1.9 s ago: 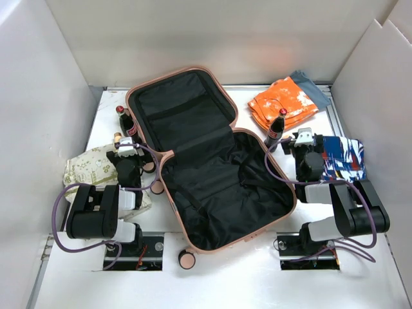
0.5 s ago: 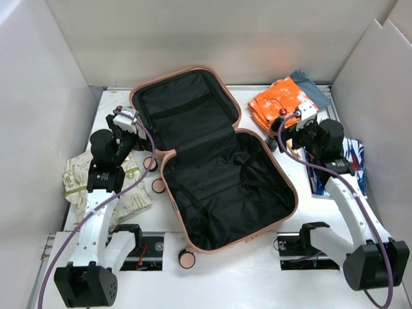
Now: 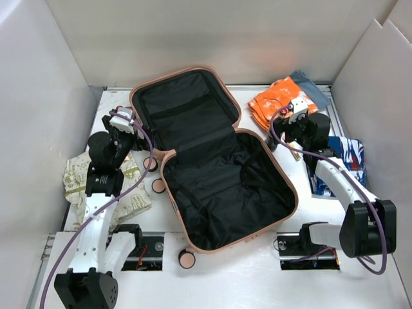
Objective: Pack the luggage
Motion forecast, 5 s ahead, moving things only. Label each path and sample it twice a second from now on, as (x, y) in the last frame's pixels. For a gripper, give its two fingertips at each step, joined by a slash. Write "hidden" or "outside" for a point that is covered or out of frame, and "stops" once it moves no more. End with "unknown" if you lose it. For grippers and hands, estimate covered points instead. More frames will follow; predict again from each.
cola bottle with red cap: (276, 131) (276, 131) (276, 123) (249, 132) (208, 156) (211, 158) (214, 162) stops
robot's left gripper: (129, 122)/(155, 129) (129, 123)/(155, 130) (129, 125)/(154, 131) (122, 126)/(149, 129) (120, 126)/(146, 128) (119, 126)/(145, 127) (116, 131)/(143, 130) (107, 132)/(133, 128) (111, 124)/(136, 122) (112, 114)/(129, 113) (118, 111)/(124, 111)
robot's right gripper: (269, 129)/(287, 121) (276, 118)/(281, 115) (282, 118)/(289, 114) (244, 115)/(251, 109) (212, 144)/(218, 143) (227, 143)/(232, 145) (231, 140)/(237, 144) (219, 135)/(235, 139) (221, 125)/(238, 117) (224, 123)/(241, 112) (227, 122)/(245, 111)

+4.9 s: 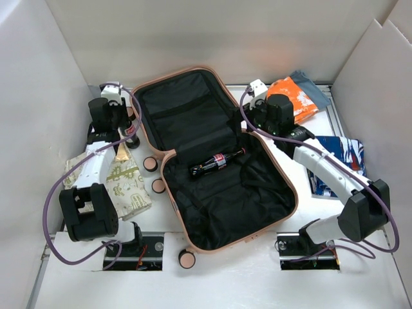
cola bottle with red cap: (127, 127) (133, 124) (149, 125) (189, 145) (212, 165) (212, 178) (214, 185) (216, 190) (217, 193) stops
robot's left gripper: (118, 111)/(124, 111) (112, 102)/(118, 103) (149, 99)/(155, 103) (206, 133)/(209, 139) (216, 148)/(217, 154) (215, 168)/(215, 174) (250, 165)/(251, 170) (242, 179)/(244, 189) (251, 134)/(259, 155) (132, 87)/(158, 92) (108, 126)/(134, 124)
robot's right gripper: (227, 122)/(245, 111) (234, 116)/(253, 106) (250, 115)/(271, 105) (267, 121)/(291, 113) (282, 130)/(307, 125) (281, 133)/(306, 127) (285, 136)/(311, 132) (290, 137)/(317, 134) (288, 124)/(316, 118) (292, 133)/(307, 129) (283, 145)/(294, 141)

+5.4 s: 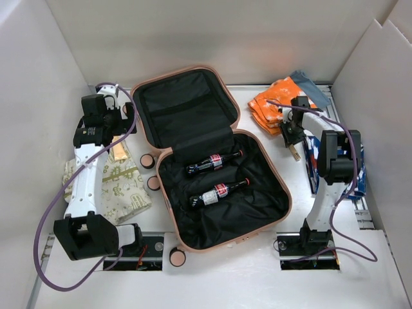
slim gold cosmetic tube: (291, 147) (290, 144) hidden (187, 161) hidden (216, 171) stops
wide gold cosmetic tube: (118, 147) (118, 147) (118, 147) (118, 147) (118, 147) (118, 147) (118, 147) (118, 147) (119, 146) (119, 142) (158, 133)
robot's left gripper: (107, 126)/(133, 124) (107, 125)/(133, 124) (107, 126)/(133, 124) (107, 125)/(133, 124) (108, 127)/(134, 126) (110, 133)/(136, 132) (111, 148)/(135, 147) (105, 148)/(123, 143) (115, 148)/(124, 146) (118, 146)/(121, 145) (145, 115)/(148, 116)
robot's right gripper: (287, 147)/(293, 145) (285, 136)/(285, 136) (229, 139)/(229, 139) (187, 154)/(187, 154) (195, 164)/(195, 164) (211, 171)/(210, 168) (213, 169)/(210, 156) (214, 155)/(216, 140) (227, 152)/(230, 137) (231, 148)/(234, 134) (246, 129)/(254, 116)

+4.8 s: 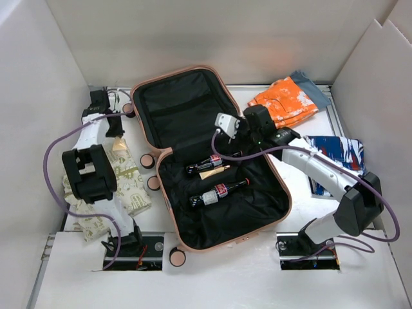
wide gold cosmetic tube: (118, 137) (195, 138) (202, 176) (205, 185) stops
cream garment with green print: (105, 187) (105, 187) (105, 187) (105, 187) (105, 187) (105, 187) (105, 186) (105, 185) (106, 182) (106, 175) (106, 166)
robot's left gripper: (119, 136)/(121, 135) (203, 137)/(205, 139) (204, 175)/(205, 178) (200, 159)/(207, 175) (94, 117)/(121, 118) (69, 183)/(94, 173) (72, 222)/(96, 208) (80, 218)/(96, 207) (91, 211)/(93, 210) (86, 194)/(88, 193) (81, 170)/(83, 170)
robot's right gripper: (234, 143)/(239, 129) (259, 117)/(269, 106) (272, 122)/(284, 112) (300, 126)/(319, 122) (265, 121)/(282, 112) (225, 128)/(235, 113) (221, 131)/(230, 116) (227, 132)/(236, 115) (238, 120)/(249, 104) (239, 116)/(251, 99) (237, 115)/(248, 98)

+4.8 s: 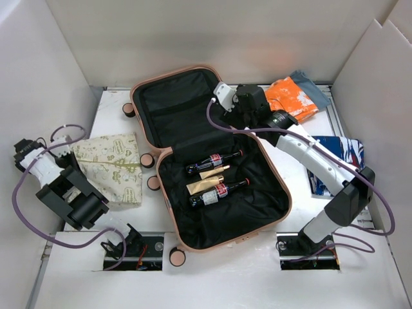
cream garment with green print: (105, 170) (107, 160) (109, 142) (112, 119) (176, 108) (215, 133) (238, 157) (235, 179) (232, 190) (230, 190) (228, 191)
robot's left gripper: (84, 179)/(86, 178) (88, 158)/(90, 157) (88, 139)/(89, 139) (102, 104)/(104, 104) (168, 90)/(170, 91) (227, 118)/(228, 119) (244, 136)/(246, 137) (237, 153)/(239, 154) (208, 185)/(223, 201) (198, 138)/(212, 154) (179, 161)/(188, 164)
robot's right gripper: (237, 116)/(248, 99) (233, 116)/(245, 98) (233, 116)/(245, 98) (236, 119)/(249, 102) (261, 116)/(280, 103) (283, 125)/(305, 114) (279, 142)/(299, 131) (279, 148)/(299, 138) (258, 178)/(273, 165) (226, 192)/(234, 180) (220, 234)/(221, 232)

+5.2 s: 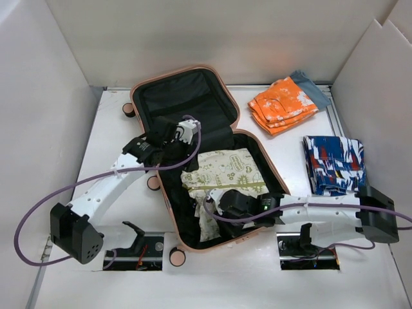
robot's left gripper: (189, 162)/(198, 167) (192, 175)/(201, 181) (191, 172)/(201, 178) (188, 168)/(198, 174) (186, 167)/(197, 173) (185, 167)/(196, 173) (182, 164)/(193, 170) (178, 157)/(189, 163) (181, 138)/(193, 145) (178, 132)/(190, 137) (173, 127)/(187, 132)
robot's right gripper: (220, 235)/(222, 233) (231, 185)/(241, 177) (236, 181)/(245, 173) (214, 211)/(221, 200) (218, 226)/(225, 218) (217, 228)/(226, 218) (227, 190)/(239, 179) (259, 163)/(272, 156) (295, 129)/(311, 127) (312, 148)/(330, 147) (306, 159)/(314, 158)

